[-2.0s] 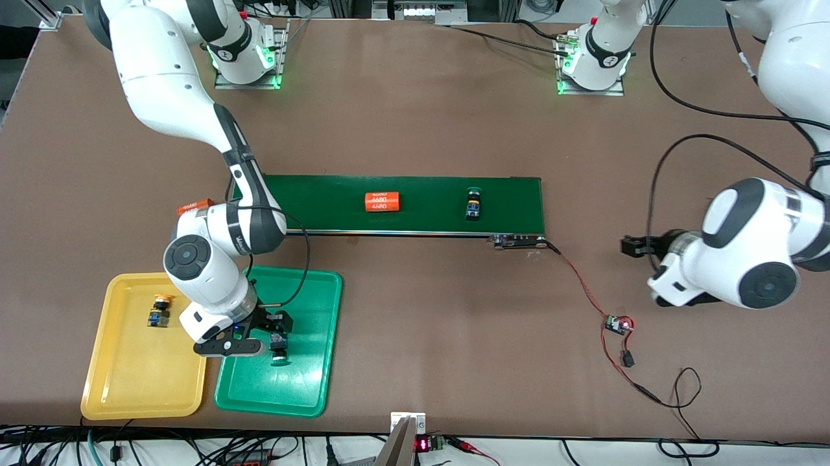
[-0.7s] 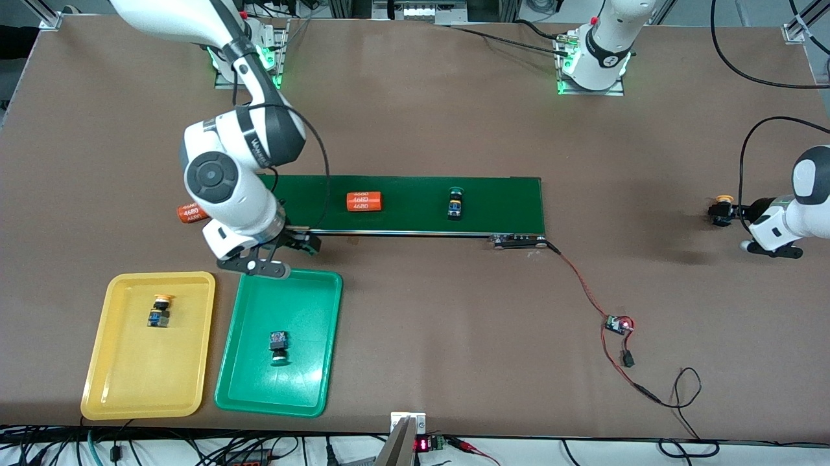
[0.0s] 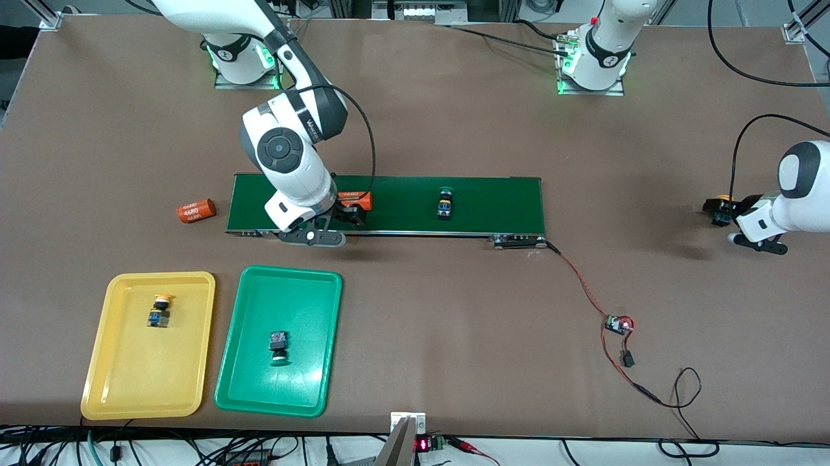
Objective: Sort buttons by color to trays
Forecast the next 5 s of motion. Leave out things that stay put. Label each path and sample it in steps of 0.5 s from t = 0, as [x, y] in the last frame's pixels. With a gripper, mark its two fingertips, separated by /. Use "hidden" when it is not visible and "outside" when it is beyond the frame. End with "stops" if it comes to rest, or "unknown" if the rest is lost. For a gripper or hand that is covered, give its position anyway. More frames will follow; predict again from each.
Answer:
green push button: [445, 203] [437, 203] [429, 203] [422, 203] [415, 203] [408, 203] [401, 203] [393, 203] [386, 203] [378, 203] [370, 203]
yellow push button: [721, 210] [720, 210] [707, 213] [674, 215] [597, 214] [549, 207] [501, 201] [495, 201] [487, 201] [481, 201] [473, 201]
orange cylinder: [354, 201] [346, 201] [339, 201] [331, 201] [323, 201] [316, 201] [309, 201] [301, 201] [294, 201] [286, 201] [278, 201]
robot's left gripper: [706, 207]/[735, 214] [711, 208]/[728, 212] [713, 212]/[727, 215] [677, 214]/[690, 218] [585, 212]/[600, 216] [521, 213]/[535, 214] [492, 201]/[507, 200] [490, 210]/[520, 207] [527, 219]/[566, 213] [554, 216]/[597, 213] [615, 217]/[661, 222]
robot's right gripper: [317, 224]/[354, 226] [319, 212]/[355, 214] [321, 209]/[358, 211] [322, 210]/[358, 212] [325, 209]/[361, 211] [327, 206]/[363, 209] [327, 206]/[362, 209] [327, 206]/[362, 209] [327, 205]/[362, 209] stops

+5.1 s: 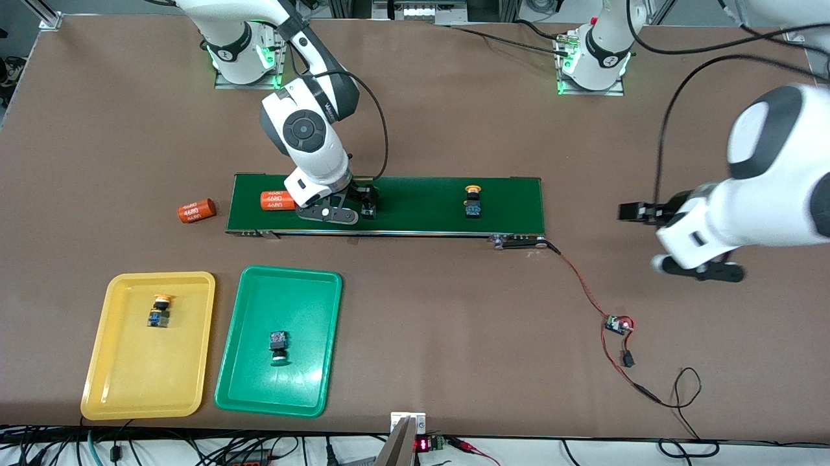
green push button: [370, 203] [366, 201] [366, 199] [363, 199] [348, 210] [284, 257] [283, 315] [297, 333] [298, 340] stops
yellow push button: [472, 201] [466, 201] [458, 201] [450, 201] [444, 201] [437, 201] [429, 201] [423, 201] [415, 201] [408, 200] [400, 199]
orange cylinder: [278, 201] [271, 201] [263, 201] [257, 201] [250, 200] [246, 199] hidden [228, 199] [214, 216] hidden [207, 223]
orange cylinder: [196, 211] [196, 211] [196, 211] [196, 211] [196, 211] [196, 211] hidden [196, 211] [188, 204] hidden [183, 183]
robot's left gripper: [626, 215]/[672, 221] [697, 191]/[750, 193] [728, 162]/[783, 162] [723, 155]/[778, 158] [719, 154]/[774, 158] [717, 153]/[772, 157] [716, 153]/[771, 157] [712, 152]/[766, 157] [703, 151]/[757, 157] stops
robot's right gripper: [330, 201]/[365, 205] [332, 200]/[367, 204] [335, 203]/[369, 207] [347, 206]/[359, 208] [339, 217]/[351, 219] [269, 270]/[283, 271] [272, 329]/[286, 329] [285, 341]/[298, 342] [280, 342]/[312, 341] [266, 314]/[301, 315] [259, 255]/[297, 257]

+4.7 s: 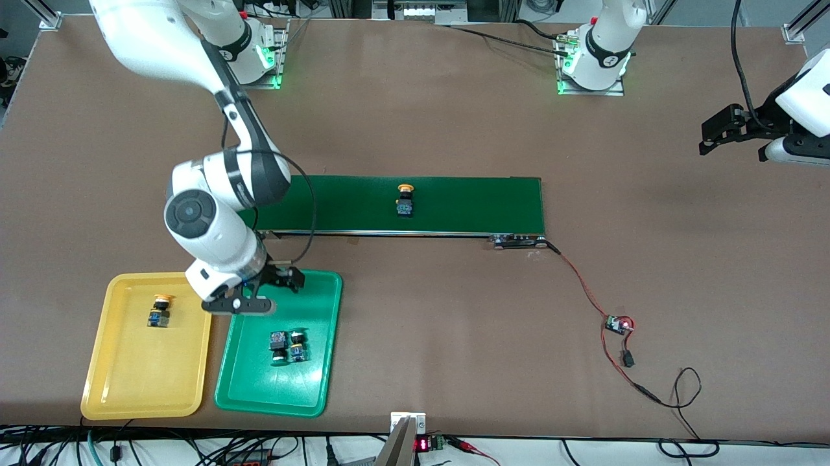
yellow push button: [405, 199] [397, 199] [391, 199] [383, 199] [376, 199] [369, 199] [362, 199] [354, 199] [348, 199] [344, 199] [341, 198]
robot's right gripper: [256, 289]/[294, 290] [270, 233]/[307, 237] [292, 208]/[328, 211] [300, 206]/[336, 209] [302, 205]/[338, 208] [306, 206]/[342, 207] [306, 206]/[342, 207] [306, 206]/[342, 207] [307, 206]/[343, 207] [310, 207]/[345, 208] [317, 211]/[345, 211]

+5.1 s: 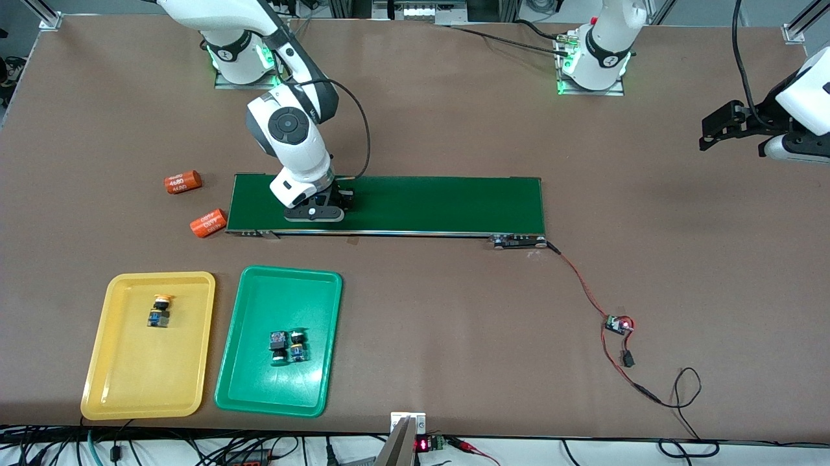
yellow push button: [340, 198] [331, 201] [262, 247] [189, 303] [171, 320] [183, 324] stops
robot's right gripper: [321, 212]/[342, 212] [317, 217]/[333, 217] [240, 258]/[258, 259] [181, 321]/[199, 321] [162, 333]/[179, 332] [168, 334]/[189, 332] [164, 336]/[199, 333] [157, 328]/[198, 325] [104, 252]/[153, 251] [67, 173]/[124, 176] [54, 115]/[110, 121]

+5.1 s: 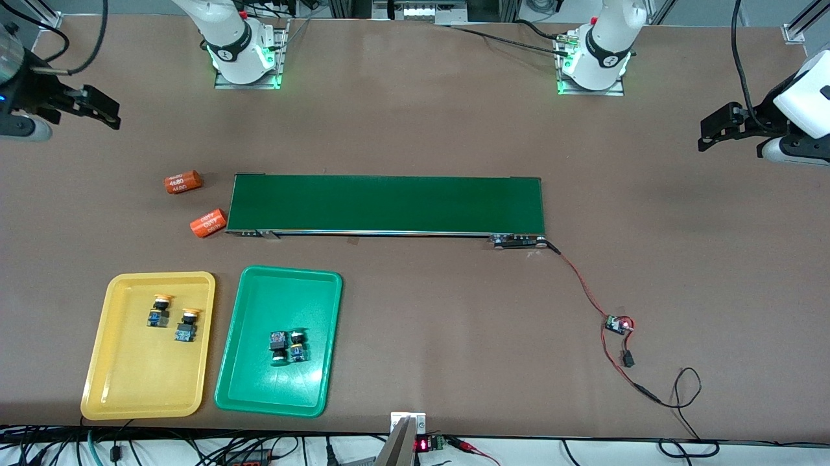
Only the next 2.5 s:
robot's right gripper: [60, 120]/[115, 125] [52, 128]/[103, 134] [66, 133]/[117, 134] [77, 140]/[127, 142] [76, 140]/[126, 141] [81, 136]/[132, 137]

